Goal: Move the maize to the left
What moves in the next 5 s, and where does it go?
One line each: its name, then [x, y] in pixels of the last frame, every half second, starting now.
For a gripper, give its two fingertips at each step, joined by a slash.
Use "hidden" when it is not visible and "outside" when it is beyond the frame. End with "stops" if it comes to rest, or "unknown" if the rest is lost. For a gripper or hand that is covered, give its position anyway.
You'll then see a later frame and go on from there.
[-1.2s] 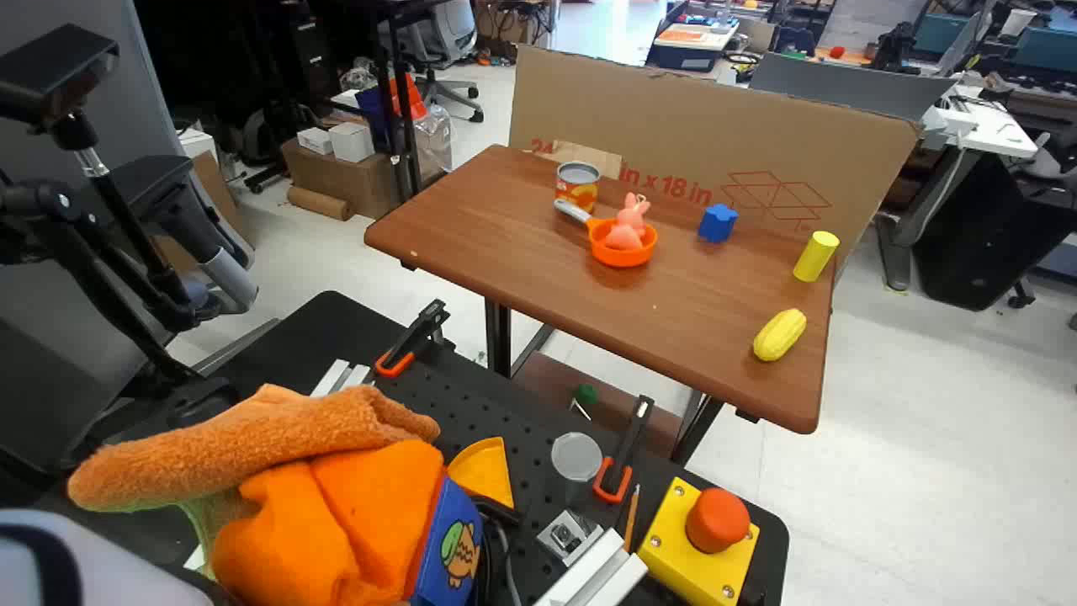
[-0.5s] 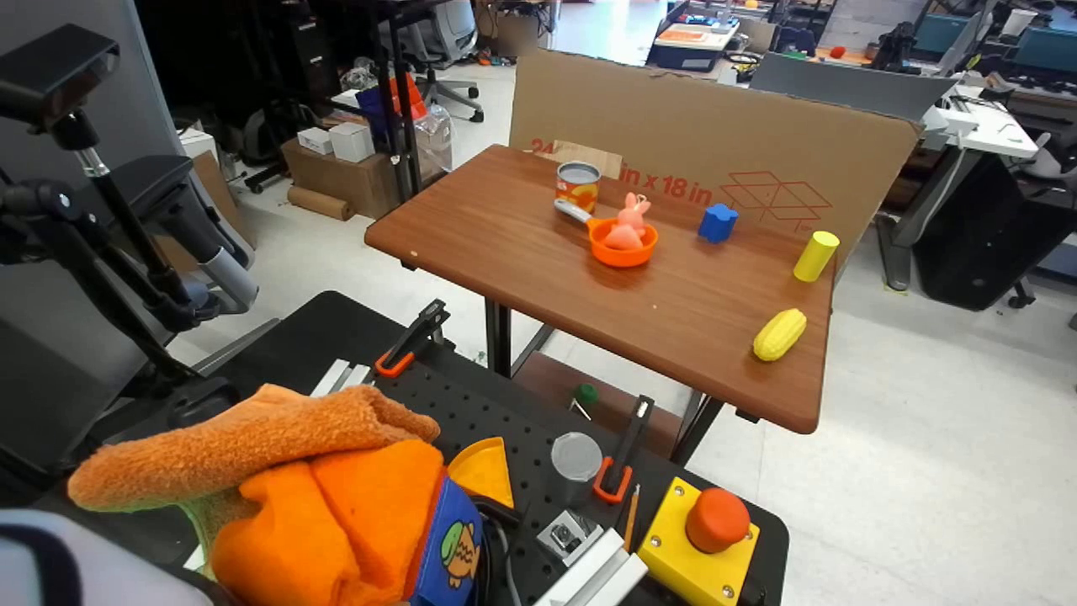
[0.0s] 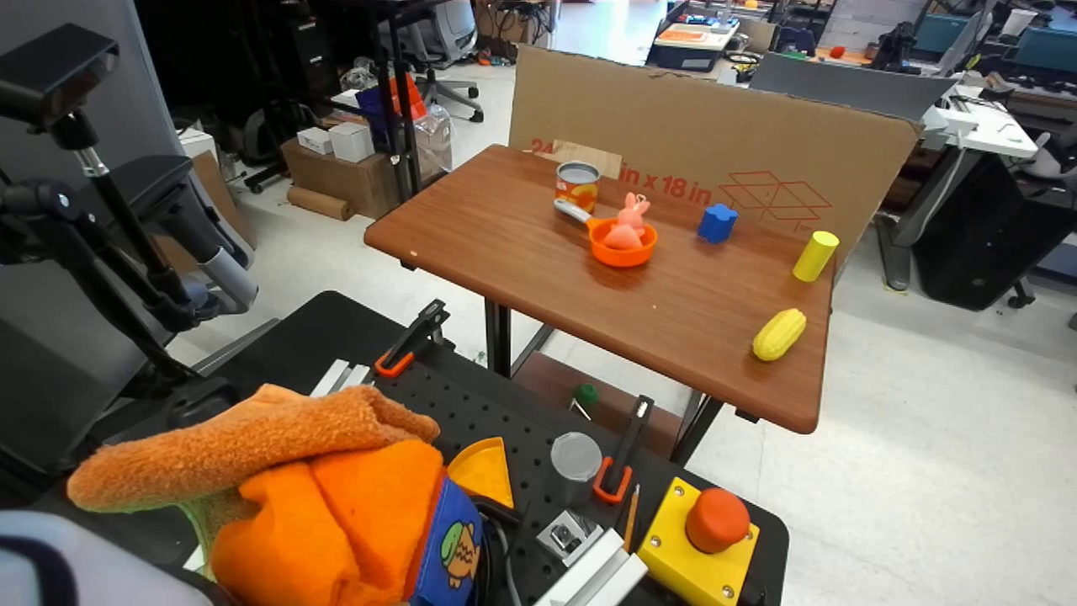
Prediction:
yellow toy corn cob: [779, 335] [779, 335] [779, 335] [779, 335] [777, 332] [773, 323] [769, 315] [654, 288] [564, 274] [533, 267] [532, 266]
gripper: outside [1017, 135]/[849, 119] [939, 257]/[825, 223] [893, 317]/[799, 283] [838, 343]/[757, 310] [806, 347]/[770, 332] [784, 321]/[756, 310] [675, 287]/[649, 279] [568, 277]/[545, 272] [547, 269]/[522, 263] [559, 275]/[495, 262]

